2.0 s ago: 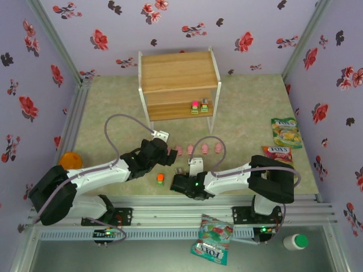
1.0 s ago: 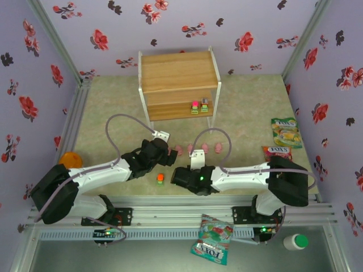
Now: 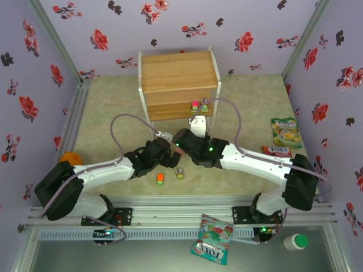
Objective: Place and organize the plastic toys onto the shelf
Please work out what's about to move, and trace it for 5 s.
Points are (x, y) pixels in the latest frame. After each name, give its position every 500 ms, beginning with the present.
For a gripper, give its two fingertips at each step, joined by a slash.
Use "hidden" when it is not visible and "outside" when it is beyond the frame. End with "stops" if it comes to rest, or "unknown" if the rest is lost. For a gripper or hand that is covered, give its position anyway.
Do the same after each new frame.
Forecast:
robot's right gripper: (193, 133)/(199, 133) (188, 122)/(193, 121) (184, 114)/(189, 114) (183, 111)/(188, 111) (182, 111)/(188, 111) (182, 112)/(188, 112) stops

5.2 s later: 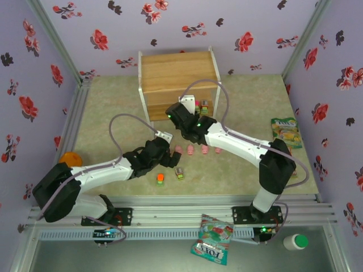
robot's left gripper: (158, 145)/(177, 153) (154, 140)/(173, 147) (149, 150)/(169, 155) (145, 165)/(165, 168) (147, 176)/(166, 180) (150, 180)/(166, 183) (153, 182)/(167, 185) (155, 182)/(166, 184) stops
robot's right gripper: (182, 115)/(190, 114) (186, 127)/(194, 127) (197, 140)/(204, 140) (202, 146)/(209, 145) (204, 148)/(212, 148) stops

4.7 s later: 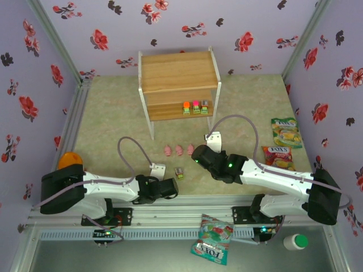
robot's left gripper: (156, 182)/(163, 183) (157, 182)/(163, 183) (167, 170)/(172, 171) (171, 145)/(177, 146) (175, 125)/(181, 126) (173, 118)/(179, 118) (172, 115)/(178, 115) (173, 112)/(179, 112) stops
robot's right gripper: (205, 149)/(213, 148) (206, 148)/(213, 148) (217, 146)/(224, 145) (216, 151)/(223, 150) (212, 151)/(219, 150) (209, 152)/(216, 150) stops

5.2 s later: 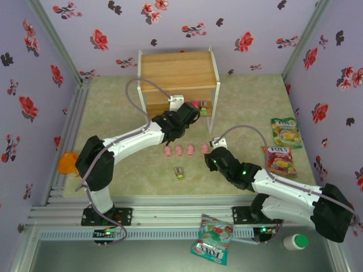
robot's left gripper: (171, 114)/(180, 113) (170, 115)/(180, 115) (169, 120)/(179, 120) (175, 142)/(187, 143) (170, 160)/(182, 161) (174, 170)/(185, 170) (174, 174)/(186, 175) (173, 174)/(184, 176) (169, 176)/(180, 178) stops
robot's right gripper: (208, 154)/(215, 152) (208, 154)/(215, 152) (208, 153)/(215, 151) (207, 153)/(218, 150) (211, 152)/(223, 150) stops

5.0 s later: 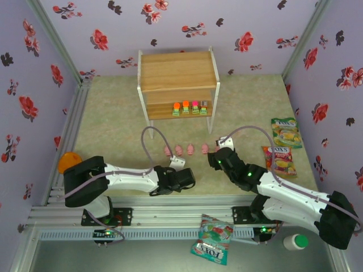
robot's left gripper: (169, 175)/(180, 178) (170, 173)/(179, 177) (171, 172)/(180, 176) (172, 173)/(181, 176) (171, 173)/(180, 176) (172, 173)/(179, 175) (171, 171)/(176, 173) (172, 159)/(178, 161) (165, 142)/(171, 144) (160, 126)/(166, 127) (158, 117)/(165, 118)

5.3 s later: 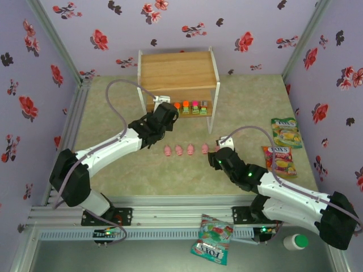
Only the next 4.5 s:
robot's left gripper: (159, 113)/(166, 114) (161, 111)/(168, 111) (163, 109)/(169, 109) (163, 109)/(170, 109) (162, 110)/(170, 110) (161, 110)/(171, 110) (161, 110)/(171, 110) (160, 115)/(171, 115) (156, 129)/(169, 132) (147, 139)/(161, 143)

